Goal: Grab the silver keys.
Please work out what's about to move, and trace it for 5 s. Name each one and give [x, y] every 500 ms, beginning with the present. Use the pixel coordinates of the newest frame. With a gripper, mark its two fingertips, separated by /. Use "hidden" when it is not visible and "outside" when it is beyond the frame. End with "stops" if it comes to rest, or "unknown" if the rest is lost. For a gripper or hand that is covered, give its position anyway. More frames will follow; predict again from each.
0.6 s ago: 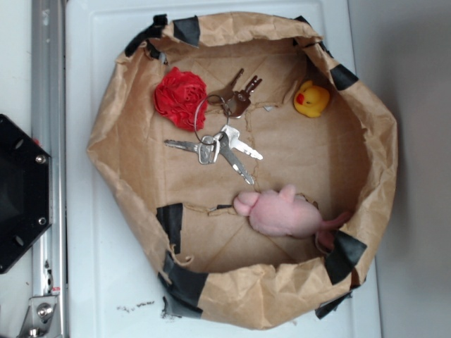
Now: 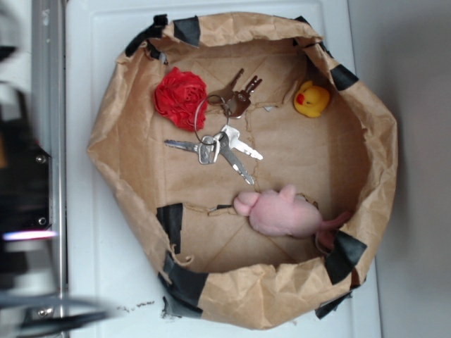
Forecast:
red crumpled paper: [180, 98] hidden hidden hidden hidden [180, 98] [179, 97] [174, 95] stops
black robot gripper: outside outside [189, 161]/[227, 123] [190, 161]/[228, 123] [198, 154]/[235, 115] [217, 135]/[254, 97] [224, 118]/[261, 80] [206, 118]/[242, 80] [195, 120]/[232, 82] [200, 117]/[236, 81] [205, 111]/[230, 88]

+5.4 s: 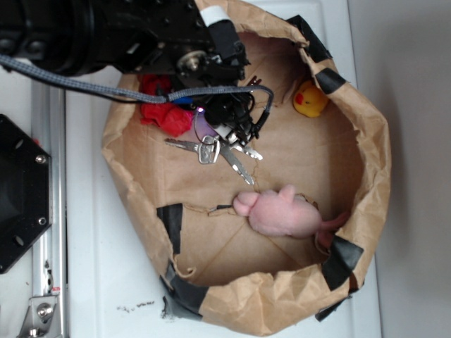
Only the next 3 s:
silver keys on a ring: [221, 131] [214, 123] [209, 115] [206, 107] [207, 99] [212, 110] [193, 126]
red crumpled paper: [166, 104] [163, 106] [165, 105] [169, 104] [180, 101] [186, 101] hidden
black robot gripper: [206, 111]/[217, 101] [196, 106]/[205, 97] [194, 103]/[203, 94] [193, 99]/[202, 90] [199, 90]/[207, 81] [199, 102]/[208, 94] [180, 118]/[189, 110]

